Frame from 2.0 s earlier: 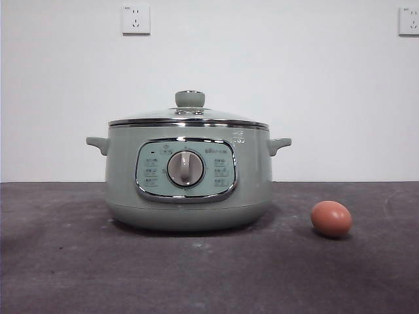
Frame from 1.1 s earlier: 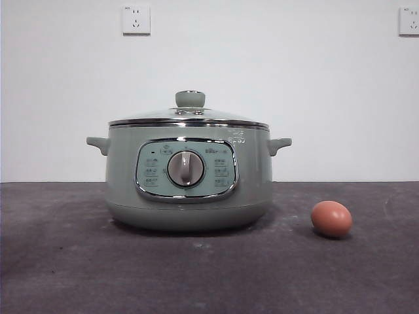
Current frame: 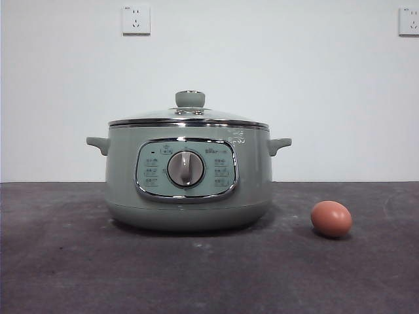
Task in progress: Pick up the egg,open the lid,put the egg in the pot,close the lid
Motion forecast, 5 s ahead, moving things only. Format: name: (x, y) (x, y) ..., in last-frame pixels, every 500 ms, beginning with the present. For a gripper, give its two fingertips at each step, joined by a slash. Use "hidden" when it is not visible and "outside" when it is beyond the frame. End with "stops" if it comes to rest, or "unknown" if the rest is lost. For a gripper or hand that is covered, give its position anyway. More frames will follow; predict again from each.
brown egg: (331, 219) (331, 219) (331, 219) (331, 219) (335, 220) (339, 168) (375, 54) (401, 26) stops
glass pot lid with knob: (189, 114) (189, 114) (189, 114) (189, 114) (189, 114) (189, 114) (189, 114) (189, 114) (189, 114) (189, 114) (185, 104)
left gripper: outside outside outside outside outside outside outside (159, 71)/(199, 53) (174, 106)/(213, 95) (176, 106)/(202, 101) (172, 95)/(199, 90)
right gripper: outside (377, 13)/(418, 30) (327, 136)/(386, 150) (303, 205)/(363, 210) (316, 224)/(354, 220) (318, 171)/(358, 168) (353, 56)/(396, 58) (378, 27)/(418, 30) stops

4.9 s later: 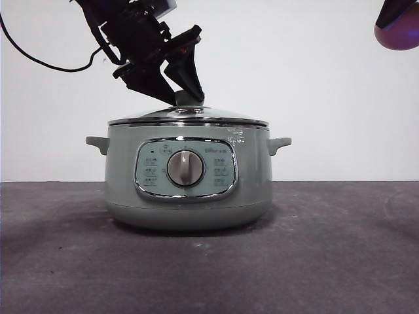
brown egg: (401, 26) (378, 17) (236, 54) hidden hidden hidden hidden hidden hidden hidden hidden
glass pot lid with knob: (189, 113) (160, 42) hidden hidden hidden (117, 2) (152, 45) (175, 92) (185, 107) (187, 111) (188, 113)
left gripper: (175, 105)/(202, 101) (145, 20)/(175, 18) outside outside outside outside (137, 17)/(172, 16) (163, 72)/(193, 72) (174, 93)/(201, 91) (176, 102)/(203, 99) (174, 105)/(204, 101)
right gripper: (378, 27)/(418, 30) (354, 16)/(402, 25) (217, 56)/(249, 66) (188, 153)/(219, 156) (183, 171)/(221, 174) outside outside outside outside outside outside

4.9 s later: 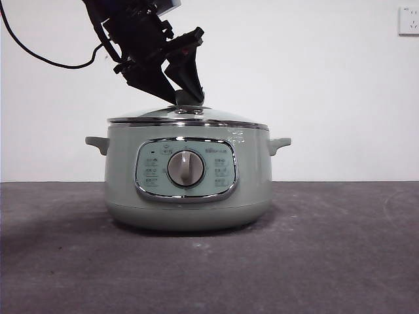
left gripper: (176, 105)/(202, 101) (167, 104)/(208, 95) (113, 5)/(154, 0) outside outside outside outside outside outside outside outside

